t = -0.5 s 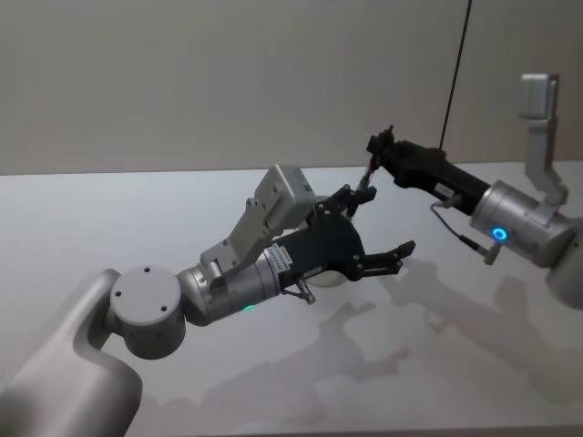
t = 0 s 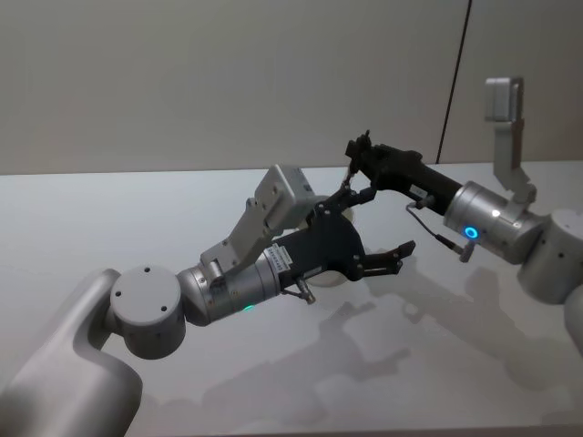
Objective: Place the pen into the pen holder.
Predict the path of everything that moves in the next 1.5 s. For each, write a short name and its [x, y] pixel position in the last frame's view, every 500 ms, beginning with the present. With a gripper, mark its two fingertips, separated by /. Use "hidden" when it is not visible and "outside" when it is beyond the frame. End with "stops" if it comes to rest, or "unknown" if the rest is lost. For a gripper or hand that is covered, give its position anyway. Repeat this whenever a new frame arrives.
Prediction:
pen: [350, 177] [323, 221] hidden hidden
robot's right gripper: [349, 147]/[355, 145] [331, 154]/[342, 149] [316, 161]/[344, 148] [312, 164]/[347, 148]

